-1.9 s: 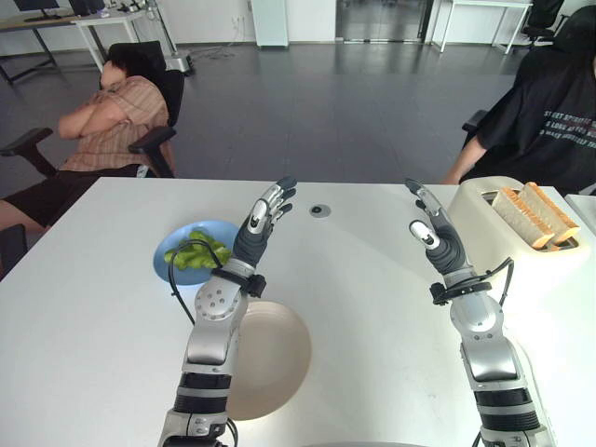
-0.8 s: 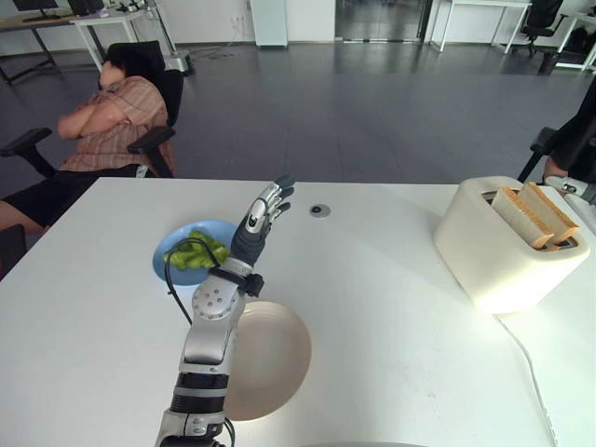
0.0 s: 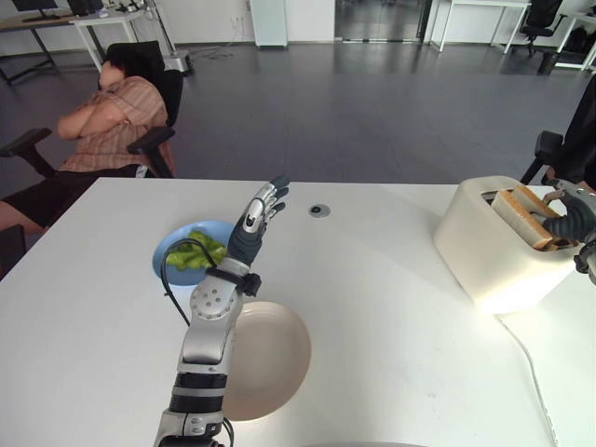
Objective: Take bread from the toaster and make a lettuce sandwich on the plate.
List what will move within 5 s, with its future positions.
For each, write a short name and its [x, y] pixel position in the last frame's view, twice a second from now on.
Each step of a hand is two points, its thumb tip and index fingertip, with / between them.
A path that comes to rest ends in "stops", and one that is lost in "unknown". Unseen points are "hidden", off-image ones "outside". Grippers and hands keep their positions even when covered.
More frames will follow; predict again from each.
white bread slice: [536, 224] [479, 115] [405, 201] [332, 288] [258, 375] stops
green lettuce leaf: [197, 252] [197, 252] [198, 252] [199, 252] [200, 252] [199, 250] [199, 248] [204, 249] [217, 256] [231, 262] [237, 266]
blue plate: [198, 252] [198, 252] [198, 252] [198, 252] [198, 252] [199, 247] [201, 241] [205, 239] [215, 244] [224, 248] [230, 246]
beige plate: [253, 360] [253, 360] [255, 367] [256, 373] [257, 380] stops
left robot hand: [257, 201]/[284, 178] [256, 189]/[264, 162] [248, 203]/[246, 170] [240, 218]/[228, 178] [232, 232]/[210, 186] [225, 244]/[213, 205] [219, 256]/[216, 224] [222, 264]/[223, 238] [238, 265]/[236, 243] [255, 267]/[249, 248] [253, 270]/[252, 252]
right robot hand: [532, 214]/[544, 199] [503, 102]/[524, 80] [428, 164]/[439, 141] [353, 226]/[353, 202] [277, 288]/[267, 264] [286, 262]/[273, 235] [295, 236]/[279, 206] [301, 220]/[284, 189] [303, 220]/[287, 190] stops

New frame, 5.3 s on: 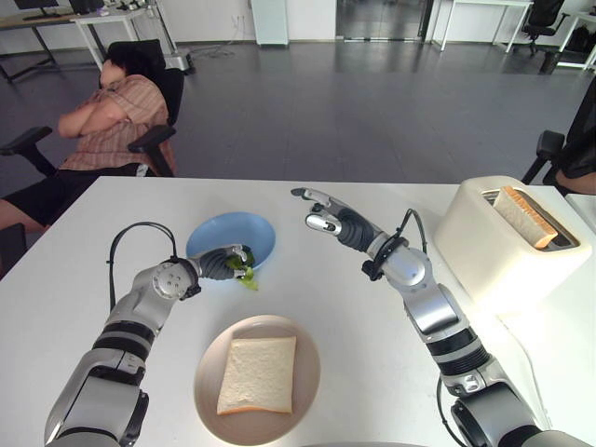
white bread slice: [258, 375] [258, 375] [258, 375] [256, 382] [253, 388] [252, 390] [250, 392] [250, 392] [250, 392] [253, 391] [267, 387]
white bread slice: [519, 227] [519, 227] [519, 227] [519, 227] [519, 227] [519, 227] [519, 227] [500, 209] [398, 175] [281, 330] [277, 343]
green lettuce leaf: [237, 267] [237, 256] [256, 291] [263, 349] [260, 373] [257, 375] [255, 376] [255, 376] [255, 376] [257, 375] [266, 370]
left robot hand: [245, 273]/[250, 254] [250, 255]/[256, 230] [261, 291]/[270, 272] [265, 352]/[275, 339] [249, 326]/[260, 310] [223, 243]/[238, 220] [202, 177]/[219, 150] [201, 182]/[218, 155] [206, 185]/[223, 160] [208, 188]/[227, 163] [221, 202]/[245, 177]
right robot hand: [305, 220]/[291, 192] [305, 221]/[292, 194] [324, 204]/[311, 177] [336, 193]/[325, 166] [376, 189]/[377, 158] [444, 182]/[463, 147] [502, 187]/[532, 149] [505, 212]/[514, 176] [419, 175]/[425, 133] [300, 307]/[288, 280] [294, 296]/[277, 280]

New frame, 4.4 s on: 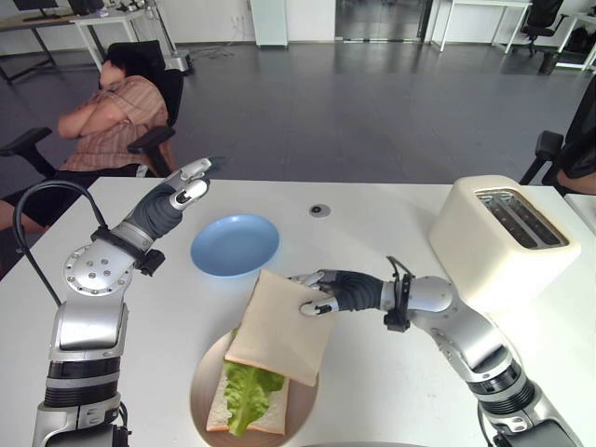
white bread slice: [250, 392] [264, 388] [278, 384] [290, 381] [290, 381] [290, 381] [301, 364] [316, 344] [334, 292] [342, 256] [346, 250]
white bread slice: [282, 327] [278, 340] [274, 354] [270, 365] [270, 365] [270, 365] [282, 351] [297, 332] [318, 286] [327, 250] [330, 243]
green lettuce leaf: [255, 376] [264, 371] [272, 366] [279, 362] [279, 362] [279, 362] [291, 347] [306, 329] [324, 283] [331, 251] [333, 243]
beige plate: [254, 387] [266, 382] [278, 377] [288, 373] [288, 373] [288, 373] [299, 359] [313, 340] [330, 291] [338, 256] [341, 248]
left robot hand: [206, 185]/[223, 160] [218, 199]/[241, 174] [231, 213]/[259, 189] [250, 247]/[291, 223] [229, 334]/[255, 318] [209, 420]/[219, 413] [226, 423]/[233, 419] [253, 405]/[260, 402] [289, 344]/[294, 343] [315, 298]/[320, 296] [313, 273]/[326, 265]
right robot hand: [302, 309]/[290, 280] [295, 298]/[279, 280] [289, 287]/[269, 279] [296, 248]/[265, 249] [338, 337]/[318, 334] [381, 426]/[370, 420] [379, 424]/[371, 417] [367, 400]/[359, 393] [361, 347]/[355, 341] [356, 302]/[351, 297] [371, 284]/[354, 273]

